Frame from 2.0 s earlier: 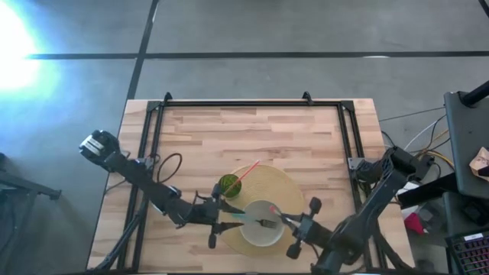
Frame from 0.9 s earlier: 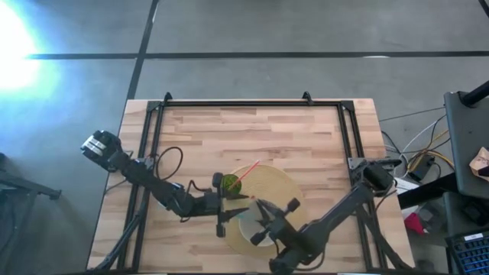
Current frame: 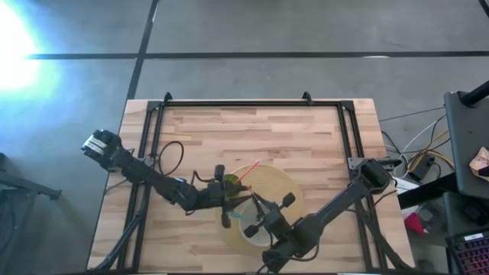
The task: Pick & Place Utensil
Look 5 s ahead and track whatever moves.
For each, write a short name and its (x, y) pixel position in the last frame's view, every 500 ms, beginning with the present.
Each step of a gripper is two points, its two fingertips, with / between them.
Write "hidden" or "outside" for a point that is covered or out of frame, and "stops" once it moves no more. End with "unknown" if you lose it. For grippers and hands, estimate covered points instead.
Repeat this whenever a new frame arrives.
spoon with orange handle: (256, 201) (255, 201) (255, 202) (254, 203) (253, 204) (252, 205) (251, 211) (251, 215) stops
robot's left gripper: (251, 188)/(252, 195) (252, 189)/(252, 190) (252, 190)/(252, 190) (252, 191)/(252, 191) (251, 191)/(251, 191) (252, 203)/(252, 203) (253, 212)/(253, 212) stops
robot's right gripper: (254, 192)/(254, 192) (252, 191)/(252, 191) (251, 192)/(251, 192) (248, 197)/(252, 192) (253, 206)/(260, 198) (272, 202)/(277, 194) (277, 203)/(280, 196) (262, 218)/(263, 210) (255, 217)/(255, 209) (248, 216)/(248, 209) (248, 212)/(248, 212)

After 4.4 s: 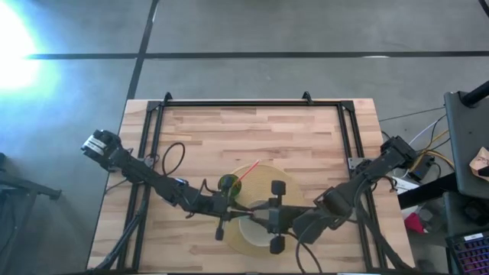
spoon with orange handle: (251, 215) (254, 215) (256, 215) (259, 215) (272, 207) (285, 200) (291, 196) (288, 199) (285, 203) (281, 209) (273, 216)
robot's left gripper: (253, 213)/(253, 213) (253, 212)/(253, 212) (254, 210)/(253, 214) (254, 204)/(253, 214) (248, 199)/(247, 210) stops
robot's right gripper: (250, 216)/(250, 209) (248, 212)/(248, 211) (248, 212)/(248, 212) (258, 208)/(258, 208) (275, 200)/(275, 200) (293, 185)/(293, 185) (299, 178)/(299, 178) (299, 179)/(299, 179) (294, 184)/(294, 184) (289, 190)/(289, 190) (280, 200)/(280, 200)

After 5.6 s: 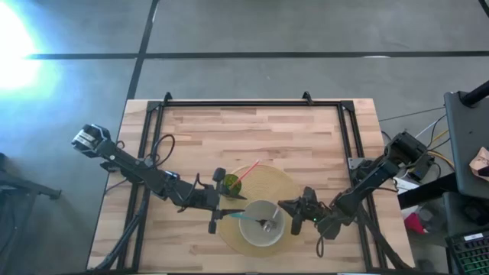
robot's left gripper: (246, 199)/(245, 209) (246, 199)/(245, 209) (246, 199)/(245, 209) (246, 199)/(245, 209) (245, 199)/(244, 209) (244, 200)/(242, 210) (228, 190)/(227, 200) (221, 194)/(219, 204) (214, 197)/(210, 207) (205, 195)/(203, 201) (188, 187)/(187, 187)
robot's right gripper: (278, 202)/(278, 202) (279, 201)/(279, 201) (280, 201)/(280, 201) (281, 202)/(281, 201) (281, 202)/(282, 201) (281, 202)/(282, 202) (281, 203)/(282, 201) (280, 204)/(283, 199) (283, 201)/(285, 196) (292, 189)/(294, 182) (299, 161)/(299, 161)

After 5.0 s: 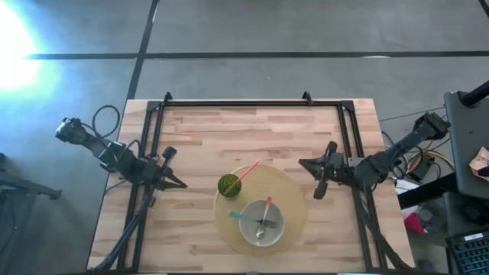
robot's left gripper: (188, 187)/(187, 187) (179, 178)/(179, 178) (176, 174)/(176, 174) (183, 173)/(183, 173) (190, 172)/(190, 172) stops
robot's right gripper: (299, 161)/(299, 161) (296, 149)/(296, 149) (306, 142)/(306, 142) (321, 139)/(321, 139) (321, 140)/(321, 140) (315, 146)/(315, 146) stops

